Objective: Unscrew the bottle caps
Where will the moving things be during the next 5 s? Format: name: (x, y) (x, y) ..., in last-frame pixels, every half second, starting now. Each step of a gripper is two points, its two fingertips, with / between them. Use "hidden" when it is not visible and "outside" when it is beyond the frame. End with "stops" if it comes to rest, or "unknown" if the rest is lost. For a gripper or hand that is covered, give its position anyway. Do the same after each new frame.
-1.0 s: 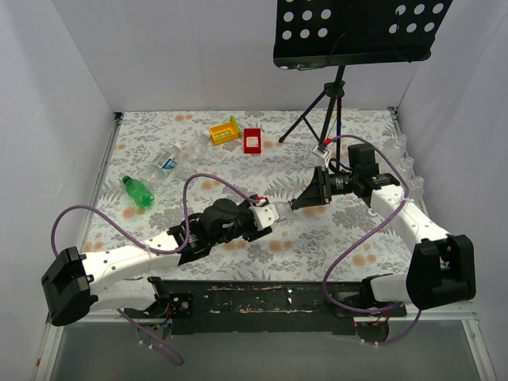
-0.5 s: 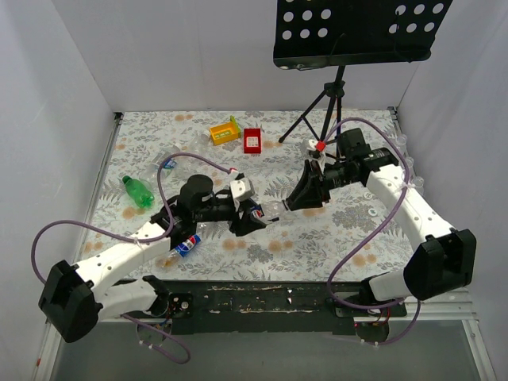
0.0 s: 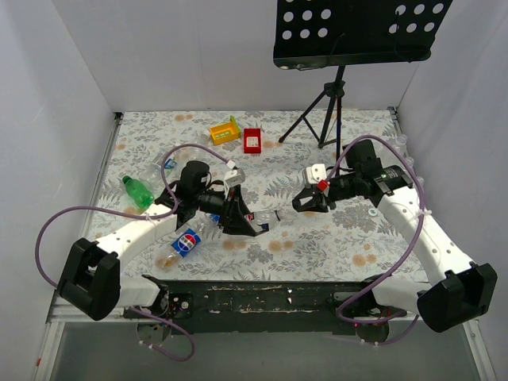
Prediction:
clear bottle with dark label: (257, 218) (254, 212) (258, 213) (263, 215) (268, 211) (314, 194) (348, 182) (351, 181) stops
black bottle cap: (298, 204) (304, 225) (306, 233) stops
robot's left gripper: (256, 224)/(256, 232) (248, 210)/(251, 222) (252, 217)/(257, 229) (261, 215)/(266, 227) (259, 209)/(269, 231) (234, 195)/(252, 221) (230, 202)/(248, 228) (231, 203)/(248, 229) (231, 203)/(248, 229) (229, 202)/(247, 227) (222, 197)/(243, 220)
robot's right gripper: (296, 209)/(294, 200) (295, 212)/(296, 189) (291, 213)/(292, 199) (283, 212)/(283, 204) (283, 208)/(283, 206) (334, 178)/(336, 174) (367, 181)/(371, 177) (363, 176)/(367, 172) (358, 176)/(371, 165) (362, 166)/(377, 152) (318, 233)/(318, 216)

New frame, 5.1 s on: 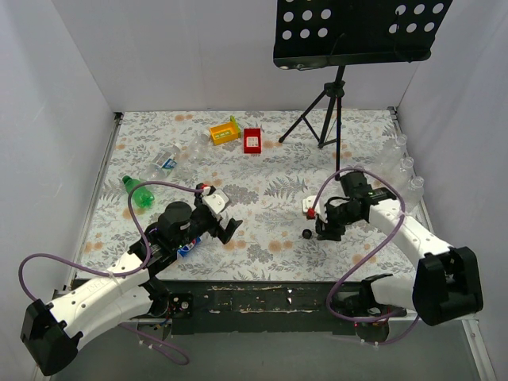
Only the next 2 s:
black bottle cap: (306, 233) hidden hidden hidden (354, 214)
robot's right gripper: (316, 239)/(315, 225) (309, 242)/(307, 237) (330, 224)/(330, 224) (352, 219)/(354, 213) (348, 202)/(358, 183)

